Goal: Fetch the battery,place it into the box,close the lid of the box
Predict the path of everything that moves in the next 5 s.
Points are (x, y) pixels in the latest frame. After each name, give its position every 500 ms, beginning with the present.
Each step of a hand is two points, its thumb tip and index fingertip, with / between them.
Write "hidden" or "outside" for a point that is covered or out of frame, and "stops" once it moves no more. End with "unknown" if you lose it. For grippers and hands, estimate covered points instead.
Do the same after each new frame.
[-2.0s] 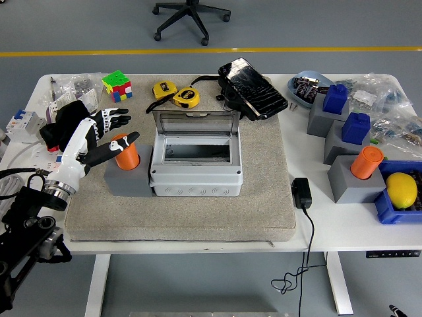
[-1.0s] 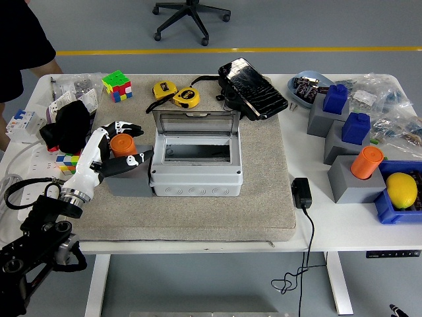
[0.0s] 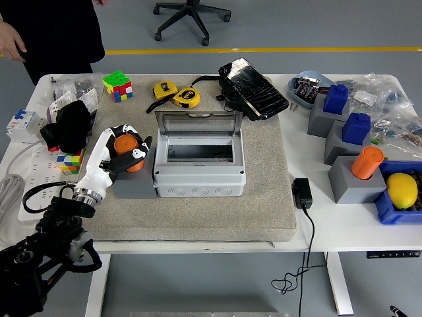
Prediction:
orange cylindrical battery: (129, 153) (130, 135) (161, 134) (195, 143) (215, 148) (216, 156) (213, 162) (207, 160) (191, 151) (201, 152) (203, 152)
left robot hand: (150, 138)/(141, 141) (155, 123)/(145, 124) (185, 131)/(176, 123) (211, 148)/(210, 128) (227, 155)/(230, 130) (245, 163)/(236, 132) (251, 168)/(239, 132) (251, 171)/(244, 135) (255, 174)/(249, 137) (267, 165)/(259, 128) (242, 167)/(232, 134)
human hand on the left: (26, 51)/(24, 61) (50, 66)/(44, 72) (70, 61)/(65, 66) (74, 56)/(71, 61) (72, 62)/(69, 66) (71, 64)/(69, 69) (71, 65)/(69, 71) (73, 66)/(70, 72) stops
human hand on the right: (95, 3)/(102, 5) (164, 15)/(172, 22) (177, 70)/(187, 80) (168, 107)/(177, 120) (168, 108)/(176, 123) stops

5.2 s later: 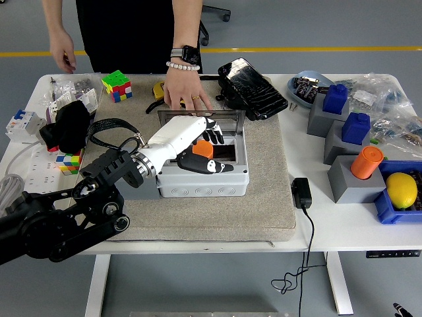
orange cylindrical battery: (203, 152) (203, 152) (203, 152) (201, 152) (196, 153) (193, 155) (190, 157) stops
tinted transparent box lid: (202, 123) (202, 122) (202, 122) (201, 122) (202, 123) (202, 123) (202, 123) (202, 123) (202, 123) (203, 128) (203, 139)
left robot hand: (232, 168)/(222, 136) (210, 169)/(200, 140) (221, 171)/(210, 143) (229, 171)/(219, 144) (217, 171)/(208, 144) (206, 171)/(196, 144) (201, 167)/(190, 139) (218, 142)/(205, 111) (216, 127)/(203, 93) (215, 146)/(204, 113) (222, 154)/(211, 124)
human hand on the left: (75, 67)/(72, 73) (75, 68)/(72, 73) (75, 68)/(73, 73) (74, 68)/(72, 73) (74, 68)/(72, 73) (75, 68)/(72, 73) (75, 68)/(73, 73) (77, 68)/(73, 73) (76, 67)/(73, 73) (79, 66)/(76, 73) (85, 60)/(82, 66)

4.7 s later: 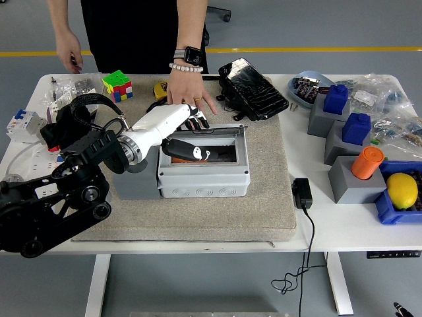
tinted transparent box lid: (204, 131) (203, 145) (203, 148) stops
left robot hand: (218, 155)/(206, 123) (225, 153)/(214, 124) (178, 85)/(165, 62) (81, 42)/(63, 25) (45, 32)/(25, 17) (47, 35)/(28, 22) (51, 41)/(33, 29) (52, 38)/(35, 28) (52, 38)/(36, 28) (51, 38)/(35, 29) (55, 40)/(39, 30)
human hand on the left: (82, 67)/(78, 73) (87, 56)/(84, 61) outside outside outside outside outside outside outside outside outside
human hand on the right: (170, 106)/(178, 123) (170, 105)/(177, 121) (137, 74)/(147, 82) (36, 54)/(44, 59) outside outside outside outside outside outside outside

